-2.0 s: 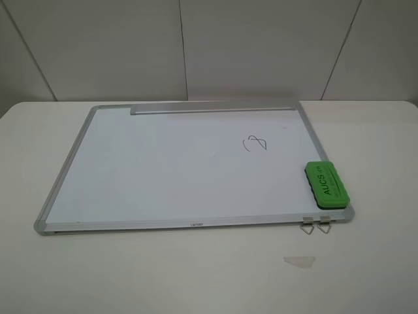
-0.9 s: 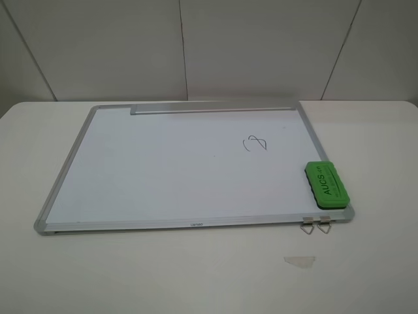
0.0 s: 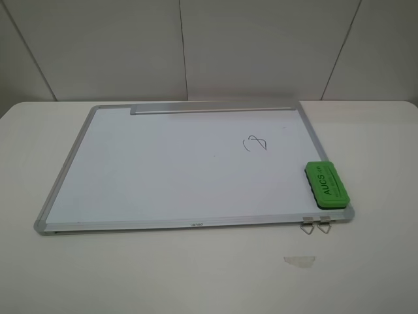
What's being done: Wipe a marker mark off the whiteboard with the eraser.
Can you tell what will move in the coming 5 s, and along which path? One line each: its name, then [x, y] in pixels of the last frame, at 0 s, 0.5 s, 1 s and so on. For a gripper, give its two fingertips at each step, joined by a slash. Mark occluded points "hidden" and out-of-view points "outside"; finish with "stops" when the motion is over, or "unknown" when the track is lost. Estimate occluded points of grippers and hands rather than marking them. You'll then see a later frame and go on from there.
green whiteboard eraser: [327, 185] [327, 185] [327, 185] [327, 185] [327, 185] [327, 185] [328, 184] [329, 183] [330, 182] [316, 141] [284, 133]
black robot gripper: outside outside [330, 152]/[382, 156] [325, 158]/[374, 161] [316, 169]/[362, 168] [308, 179]/[349, 176] [306, 183]/[344, 179] [309, 183]/[346, 179] [312, 183]/[347, 179] [299, 143]/[333, 138] [269, 137]/[298, 129]

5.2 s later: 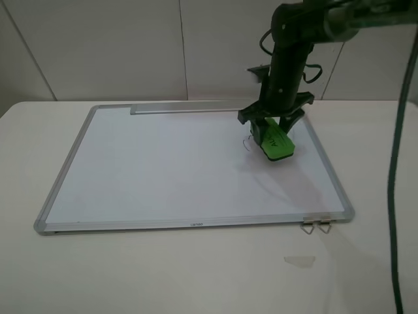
green whiteboard eraser: [272, 139] [269, 137] [255, 141] [226, 152] [239, 147] [278, 133] [293, 143] [309, 152] [316, 180] [313, 186] [313, 186]
black robot gripper: [259, 144]/[285, 134] [257, 144]/[281, 133] [243, 148]/[267, 136] [213, 159]/[237, 145] [226, 153]/[250, 142] [264, 138]/[289, 131] [278, 147]/[306, 140] [291, 156]/[323, 150] [298, 180]/[333, 176] [298, 183]/[340, 180] [330, 183]/[382, 178]

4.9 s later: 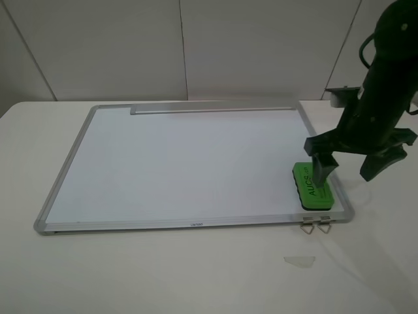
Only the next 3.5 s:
black robot gripper: [318, 186]/[366, 180] [367, 188]/[417, 185] [404, 237]/[417, 235] outside outside outside outside outside

